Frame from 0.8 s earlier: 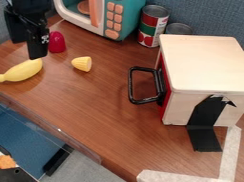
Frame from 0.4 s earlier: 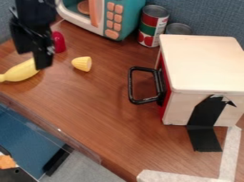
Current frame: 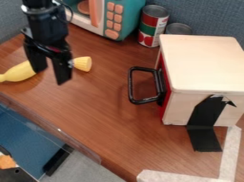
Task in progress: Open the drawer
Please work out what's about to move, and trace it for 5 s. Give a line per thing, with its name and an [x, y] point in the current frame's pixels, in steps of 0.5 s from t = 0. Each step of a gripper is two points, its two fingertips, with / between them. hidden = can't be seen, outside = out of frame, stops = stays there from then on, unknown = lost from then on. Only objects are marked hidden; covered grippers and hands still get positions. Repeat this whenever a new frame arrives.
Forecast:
red-fronted wooden drawer with black handle: [187, 84] [187, 84] [187, 84] [187, 84] [187, 84] [186, 84] [174, 83] [151, 82] [135, 82] [133, 82] [132, 82]
toy sushi roll: hidden hidden hidden hidden hidden hidden hidden [147, 75] [135, 74] [133, 74] [131, 74]
blue cloth: hidden hidden hidden hidden hidden hidden hidden [157, 74] [146, 74] [144, 74] [142, 74]
black robot gripper: [40, 71]/[64, 83] [75, 79]/[103, 83] [103, 85]/[132, 83] [112, 86]/[141, 85] [114, 92]/[143, 89] [121, 93]/[137, 91] [114, 94]/[122, 93] [91, 88]/[100, 87] [75, 86]/[84, 85] [71, 80]/[88, 79] [67, 74]/[91, 72]

